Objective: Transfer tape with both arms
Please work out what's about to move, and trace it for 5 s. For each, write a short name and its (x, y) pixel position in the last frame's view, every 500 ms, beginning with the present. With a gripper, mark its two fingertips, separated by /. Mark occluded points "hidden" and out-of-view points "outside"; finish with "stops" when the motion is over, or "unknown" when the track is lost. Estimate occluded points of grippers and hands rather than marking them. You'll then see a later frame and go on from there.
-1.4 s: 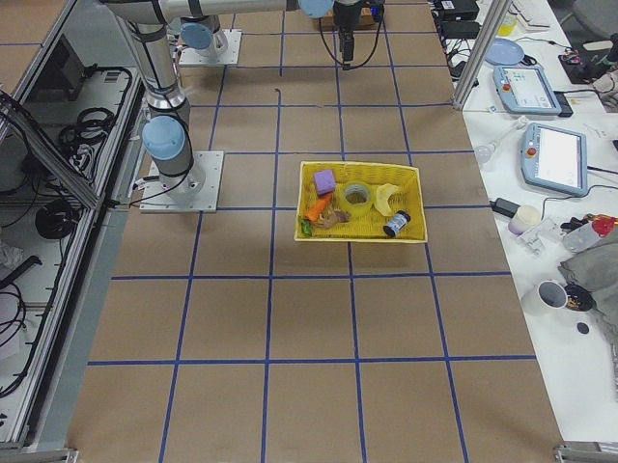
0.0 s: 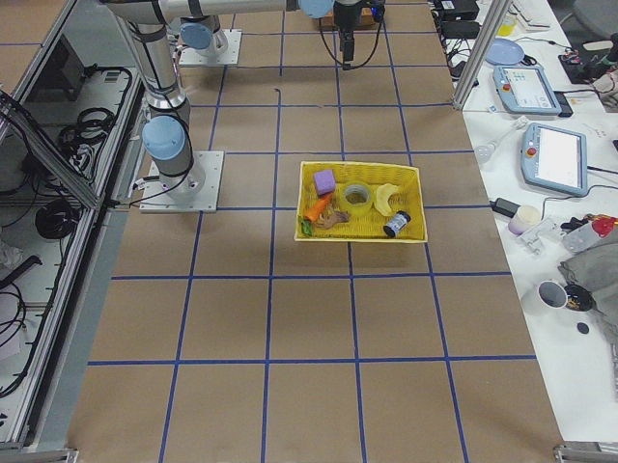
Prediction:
yellow tape roll: (356, 198) (356, 198) (356, 198) (356, 198) (356, 198) (356, 198) (364, 187) (375, 170) (371, 129) (369, 100) (372, 100)
left gripper: (347, 69)/(347, 66) (356, 95)/(359, 91) (365, 121)/(370, 116) (370, 163)/(377, 158) (368, 205)/(374, 199) (363, 211)/(367, 207) (369, 202)/(373, 198) (381, 185)/(384, 182) (374, 141)/(377, 138) (370, 110)/(373, 107) (375, 108)/(377, 105)

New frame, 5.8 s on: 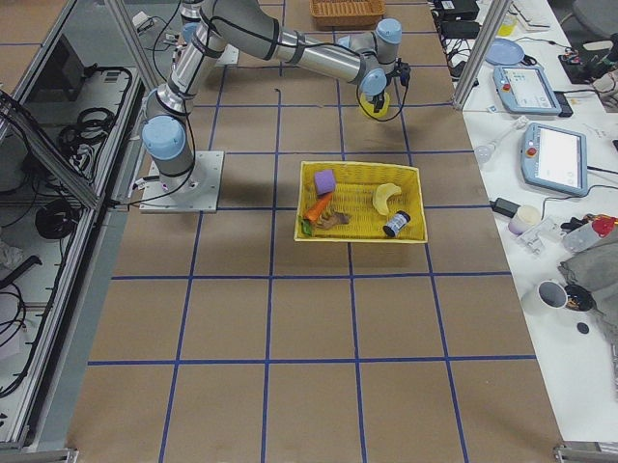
yellow tape roll: (375, 103) (375, 103) (375, 103) (375, 103) (375, 103) (375, 103) (375, 102) (374, 90) (372, 77) (372, 68) hidden
left gripper: (376, 112)/(380, 106) (373, 96)/(375, 90) (361, 85)/(362, 79) (342, 77)/(342, 73) (335, 74)/(335, 70) stops
right gripper: outside outside outside outside outside outside (375, 94)/(374, 89) (374, 83)/(373, 78) (372, 72)/(372, 67) (372, 64)/(372, 60) outside

